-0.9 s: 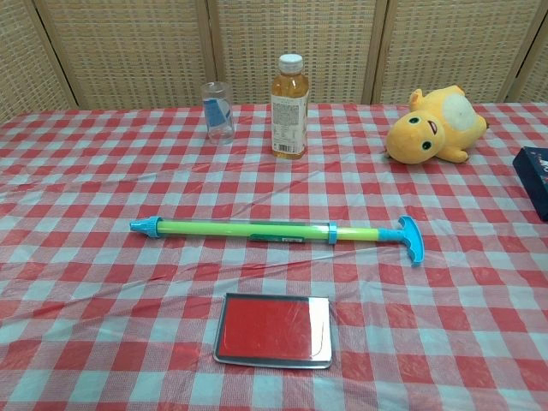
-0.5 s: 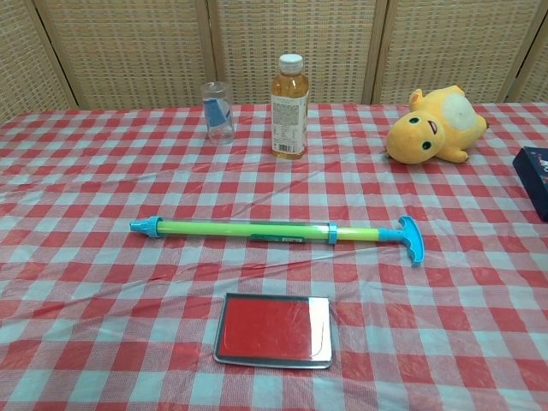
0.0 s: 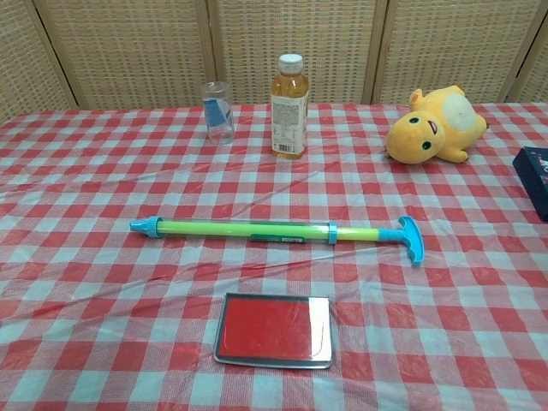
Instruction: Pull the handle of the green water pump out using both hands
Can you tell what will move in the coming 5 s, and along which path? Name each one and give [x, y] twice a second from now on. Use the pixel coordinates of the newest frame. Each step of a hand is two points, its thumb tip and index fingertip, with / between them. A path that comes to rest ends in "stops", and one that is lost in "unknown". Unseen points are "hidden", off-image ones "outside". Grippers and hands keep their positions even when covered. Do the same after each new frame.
green and blue water pump: [277, 232] [277, 232] [277, 232] [277, 232] [277, 231] [278, 233] [285, 228] [290, 208] [297, 174] [303, 153] [309, 145]
left robot hand: outside outside outside outside outside outside outside outside [42, 162]/[68, 118] [110, 143]/[131, 111] [151, 150]/[168, 122]
right robot hand: outside [538, 206]/[500, 106] [439, 224]/[421, 188] [401, 242]/[390, 218] [395, 248]/[387, 229] [393, 250]/[390, 235] [398, 239]/[398, 224] [402, 196]/[401, 181] [402, 164]/[408, 150] [410, 147]/[413, 133] [417, 142]/[421, 128]

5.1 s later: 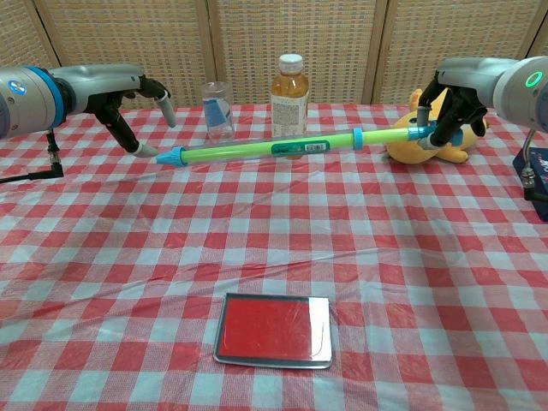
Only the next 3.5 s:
green and blue water pump: [310, 144] [313, 136] [314, 140] [316, 143] [312, 145] [308, 146] [309, 159] [320, 223]
left robot hand: [157, 153]/[173, 125] [173, 158]/[187, 132] [181, 162]/[193, 143] [180, 167]/[187, 149] [142, 175]/[148, 159] [89, 185]/[96, 167] [73, 192]/[84, 161] [60, 205]/[87, 122]
right robot hand: [419, 142]/[422, 128] [421, 136]/[425, 121] [424, 140]/[426, 124] [431, 142]/[435, 126] [460, 137]/[463, 121] [498, 134]/[502, 117] [519, 133]/[518, 106] [546, 167]/[530, 98]

